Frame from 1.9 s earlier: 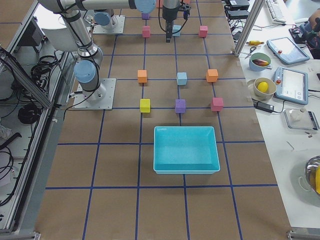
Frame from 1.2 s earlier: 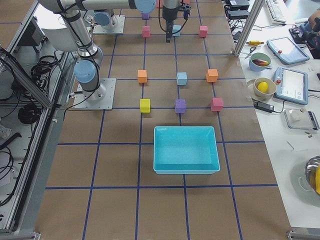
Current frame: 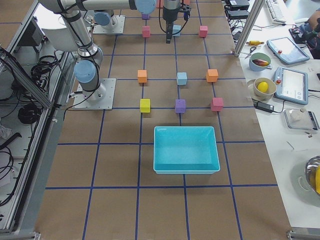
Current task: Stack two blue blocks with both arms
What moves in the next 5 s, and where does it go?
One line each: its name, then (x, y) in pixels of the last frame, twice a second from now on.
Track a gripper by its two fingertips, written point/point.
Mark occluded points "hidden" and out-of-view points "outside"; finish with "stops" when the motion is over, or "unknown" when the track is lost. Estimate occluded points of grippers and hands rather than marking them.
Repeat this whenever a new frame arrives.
light blue block: (182, 79) (182, 79) (182, 79) (182, 79) (182, 78) (183, 78) (184, 75) (189, 60) (192, 50) stops
light blue block: (177, 31) hidden hidden hidden (177, 31) (177, 31) (177, 31) (177, 31) (177, 31) (177, 30) (179, 24)
left gripper: (168, 43)/(169, 38) (175, 53)/(176, 48) (183, 63)/(183, 58) (187, 72)/(188, 67) (185, 79)/(184, 74) (185, 80)/(184, 74) (185, 78)/(185, 72) (190, 63)/(190, 58) (193, 53)/(193, 48) stops
right gripper: outside outside outside (178, 22)/(178, 17) (176, 30)/(177, 25) (177, 32)/(177, 27) (178, 34)/(178, 28) (178, 34)/(178, 28) (178, 34)/(178, 29) (178, 32)/(178, 28) (180, 26)/(180, 22)

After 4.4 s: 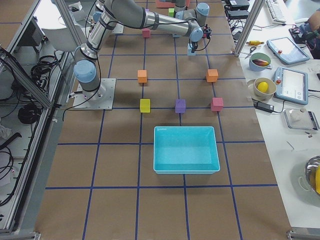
light blue block: (177, 31) (179, 25) (181, 19) (181, 10) hidden hidden hidden (192, 43) stops
left gripper: (193, 53)/(193, 47) (193, 54)/(192, 49) (193, 55)/(192, 49) (196, 50)/(196, 45) (189, 51)/(189, 47) (182, 51)/(182, 46) (175, 49)/(176, 44) (169, 47)/(169, 43) stops
right gripper: (178, 34)/(178, 29) (180, 27)/(180, 23) (182, 21)/(182, 17) (182, 12)/(182, 7) outside outside outside (193, 45)/(193, 40) stops

